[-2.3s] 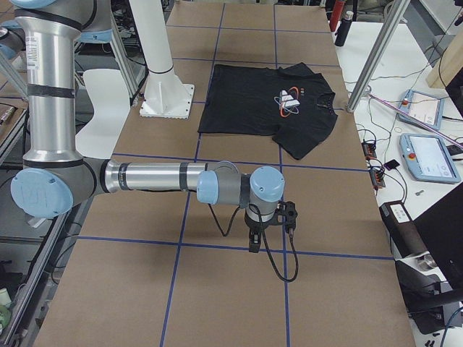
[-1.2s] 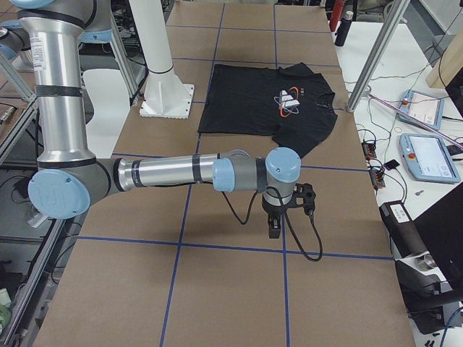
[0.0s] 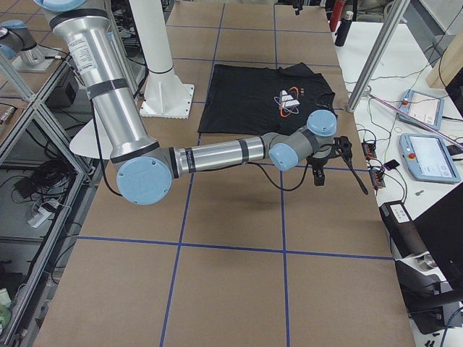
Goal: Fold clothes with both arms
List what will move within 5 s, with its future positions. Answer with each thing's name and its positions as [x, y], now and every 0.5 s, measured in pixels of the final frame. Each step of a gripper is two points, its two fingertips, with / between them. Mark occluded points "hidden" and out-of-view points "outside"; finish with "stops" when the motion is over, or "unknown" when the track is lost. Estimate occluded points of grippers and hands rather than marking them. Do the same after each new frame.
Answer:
robot's left gripper: [299, 10]/[296, 14] [300, 21]/[298, 24] stops
robot's right gripper: [312, 162]/[316, 183] [310, 151]/[316, 170] [306, 148]/[313, 164] [299, 146]/[305, 161] [297, 149]/[302, 161] [297, 153]/[300, 159] [299, 154]/[299, 154] [304, 130]/[304, 130] [307, 110]/[308, 110] [310, 106]/[310, 106] [309, 103]/[309, 103]

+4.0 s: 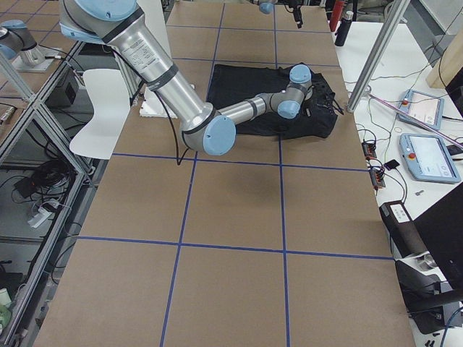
robot's left gripper: [300, 25]/[298, 28] [300, 24]/[299, 28] [300, 24]/[299, 27] [302, 25]/[301, 28] [307, 31]/[306, 35] [305, 46]/[305, 52] [303, 57]/[303, 62] [302, 59]/[302, 64] [301, 61]/[301, 65] stops
robot's right gripper: [307, 111]/[307, 112] [310, 106]/[310, 106] [309, 103]/[309, 104] [310, 98]/[311, 104] [307, 87]/[307, 101] [292, 86]/[292, 101] stops

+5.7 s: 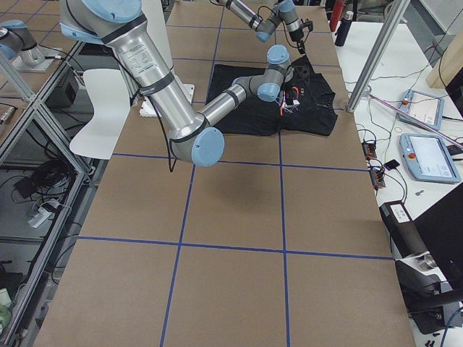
robot's left gripper: [305, 59]/[305, 59] [310, 74]/[310, 74] [310, 82]/[310, 82] [310, 78]/[313, 81] [304, 65]/[307, 67] [280, 51]/[281, 53] [256, 46]/[258, 45] [242, 53]/[243, 52] stops
robot's right gripper: [291, 87]/[292, 103] [294, 87]/[294, 104] [296, 89]/[296, 106] [296, 90]/[296, 107] [291, 88]/[290, 105] [268, 95]/[265, 113] [234, 104]/[230, 121] [212, 110]/[208, 126] [204, 115]/[200, 130] [204, 117]/[200, 131] [204, 120]/[200, 134]

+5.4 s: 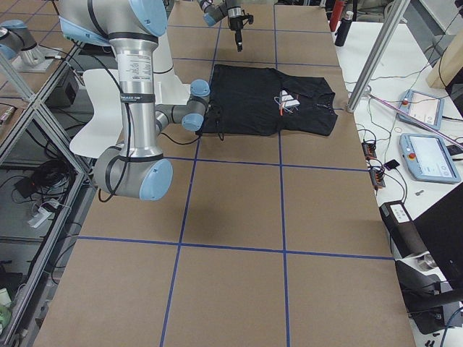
robot's left gripper: [239, 52]/[239, 50] [239, 52]/[239, 50] [239, 52]/[239, 50] [239, 51]/[239, 50] [239, 51]/[239, 50] [239, 51]/[239, 50] [238, 51]/[239, 50] [238, 51]/[239, 50] [238, 51]/[239, 50] [236, 51]/[237, 49] [227, 56]/[229, 55]
robot's right gripper: [204, 121]/[200, 133] [203, 122]/[200, 132] [203, 122]/[200, 132] [203, 123]/[200, 132] [203, 124]/[201, 132] [202, 126]/[201, 130] [202, 126]/[201, 131] [202, 127]/[201, 132] [202, 129]/[202, 130] [202, 125]/[202, 125] [203, 121]/[203, 121]

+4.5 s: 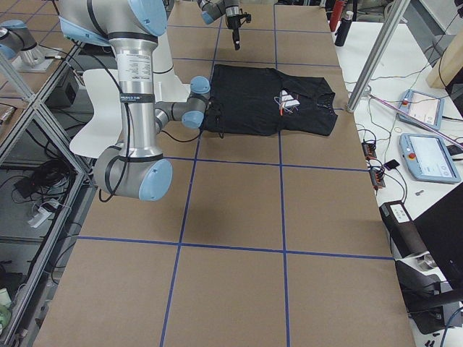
robot's left gripper: [236, 51]/[237, 49] [226, 56]/[228, 56] [219, 61]/[221, 62] [218, 62]/[219, 64] [217, 64]/[218, 66] stops

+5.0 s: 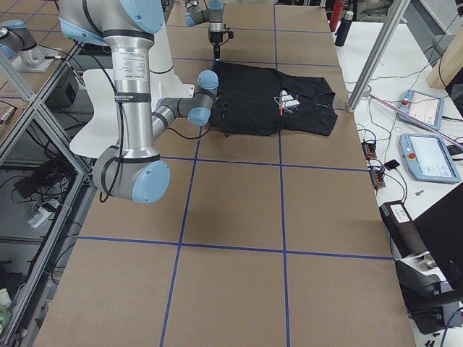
black printed T-shirt: [268, 101] [259, 101] [251, 101] [244, 101] [250, 102] [257, 102] [263, 102] [268, 101] stops
robot's left gripper: [216, 66]/[216, 66] [214, 59]/[214, 59] [205, 55]/[205, 55] [191, 52]/[191, 52] [201, 48]/[201, 48] [227, 43]/[227, 43] [261, 48]/[261, 48] [279, 55]/[280, 55] [283, 61]/[283, 62] stops
robot's right gripper: [206, 118]/[206, 118] [203, 113]/[203, 113] [189, 112]/[189, 112] [176, 116]/[176, 116] [193, 116]/[193, 116] [226, 112]/[226, 112] [259, 114]/[259, 114] [280, 122]/[280, 122] [288, 129]/[288, 129] [293, 129]/[293, 130] [296, 127]/[296, 127]

